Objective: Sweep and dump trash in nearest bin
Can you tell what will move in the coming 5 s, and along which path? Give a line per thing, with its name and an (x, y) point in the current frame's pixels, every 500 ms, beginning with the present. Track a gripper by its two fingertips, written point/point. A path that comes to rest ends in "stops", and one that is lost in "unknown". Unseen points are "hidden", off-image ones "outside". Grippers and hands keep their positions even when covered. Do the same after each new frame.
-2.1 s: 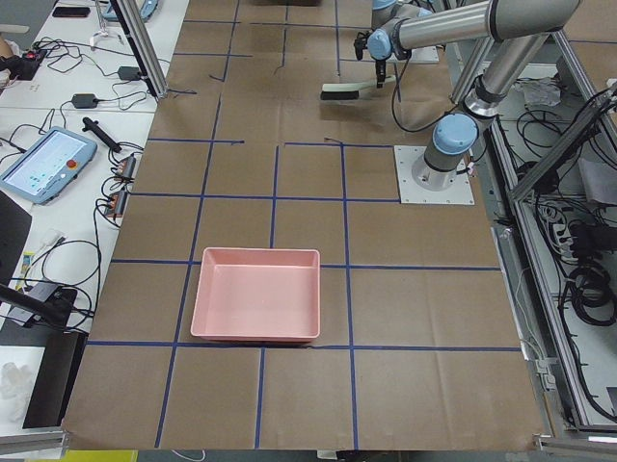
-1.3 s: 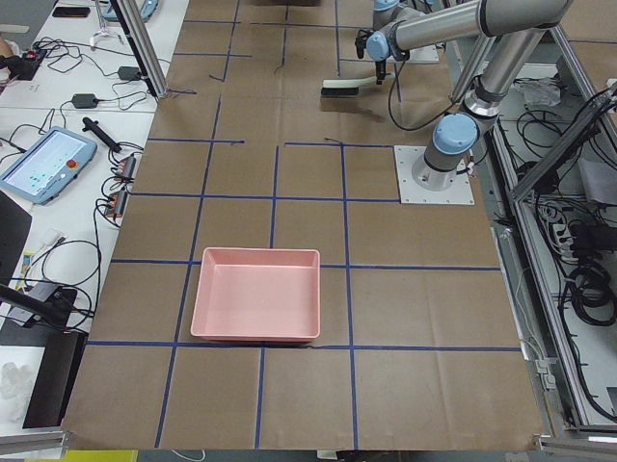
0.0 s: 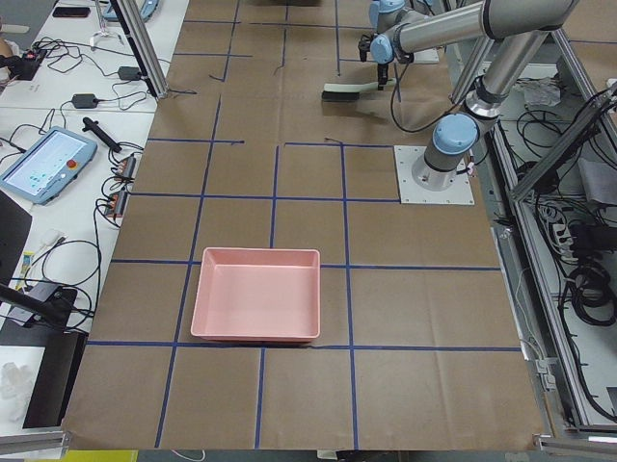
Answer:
robot's left gripper: (380, 91)/(379, 87) (380, 92)/(379, 88) (380, 93)/(379, 89) (380, 94)/(379, 88) (380, 95)/(379, 86) (375, 90)/(373, 76) (358, 80)/(358, 63) (344, 83)/(347, 66) (330, 85)/(333, 67) (329, 73)/(332, 54) (329, 79)/(331, 60)

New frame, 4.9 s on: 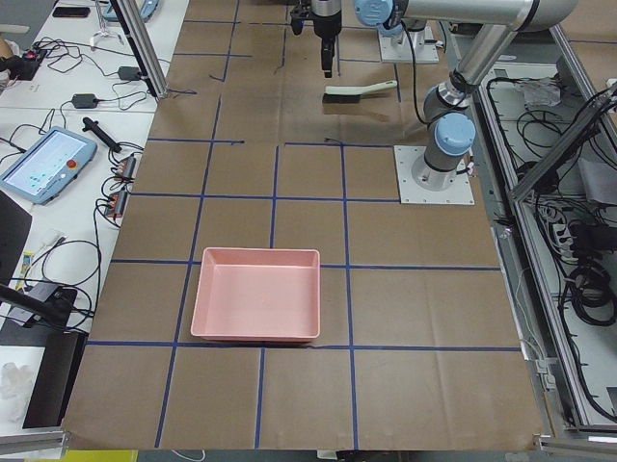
pale green dustpan: hidden hidden hidden hidden hidden (241, 6) (239, 16) (239, 28) (244, 48) (248, 68) (250, 82)
robot's left gripper: (329, 78)/(331, 59) (323, 84)/(325, 67) (324, 83)/(327, 65) (320, 84)/(325, 66) (320, 88)/(325, 71) (321, 89)/(325, 73) (321, 90)/(325, 73) (320, 89)/(325, 73) (320, 89)/(324, 72) (318, 87)/(320, 69) (314, 87)/(316, 68)
robot's right gripper: outside outside outside outside outside outside (269, 8)/(266, 2) (277, 30)/(275, 25) (279, 48)/(279, 43) (282, 68)/(281, 62) (283, 81)/(283, 75)

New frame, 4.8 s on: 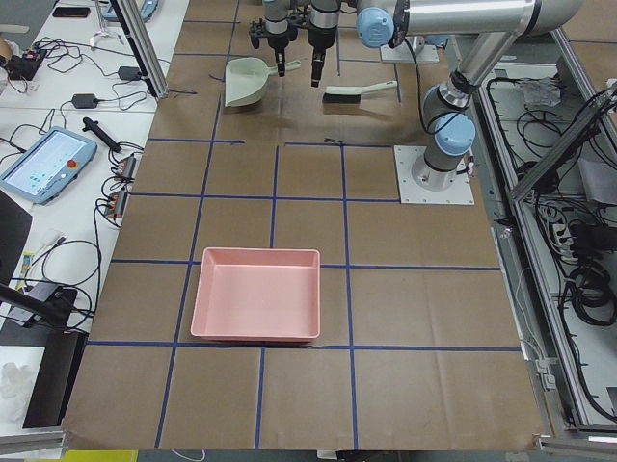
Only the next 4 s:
robot's right gripper: (283, 77)/(283, 72) (280, 84)/(280, 78) (277, 87)/(277, 82) (277, 88)/(277, 82) (274, 84)/(274, 71) (278, 56)/(279, 41) (292, 14)/outside outside outside

